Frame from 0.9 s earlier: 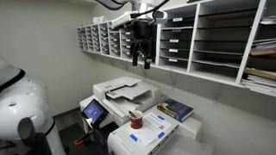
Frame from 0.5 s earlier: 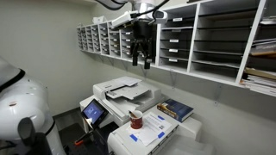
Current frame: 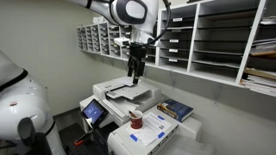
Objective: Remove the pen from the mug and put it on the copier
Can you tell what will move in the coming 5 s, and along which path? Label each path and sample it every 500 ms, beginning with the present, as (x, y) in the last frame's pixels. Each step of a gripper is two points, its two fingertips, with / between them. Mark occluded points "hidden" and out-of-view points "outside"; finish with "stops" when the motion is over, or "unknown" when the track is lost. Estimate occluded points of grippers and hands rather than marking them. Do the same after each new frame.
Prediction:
orange and black pen: (135, 116) (135, 116) (135, 116) (135, 116) (135, 116) (135, 116) (135, 116) (135, 115) (135, 109) (140, 106) (149, 113)
gripper: (136, 83)/(130, 77) (134, 103)/(132, 95) (133, 112)/(133, 108) (132, 114)/(132, 110) (132, 116)/(133, 112) (133, 117)/(134, 113) (133, 116)/(134, 115) (134, 115)/(134, 114) (133, 108)/(133, 107) (140, 100)/(140, 99) (149, 107)/(149, 106)

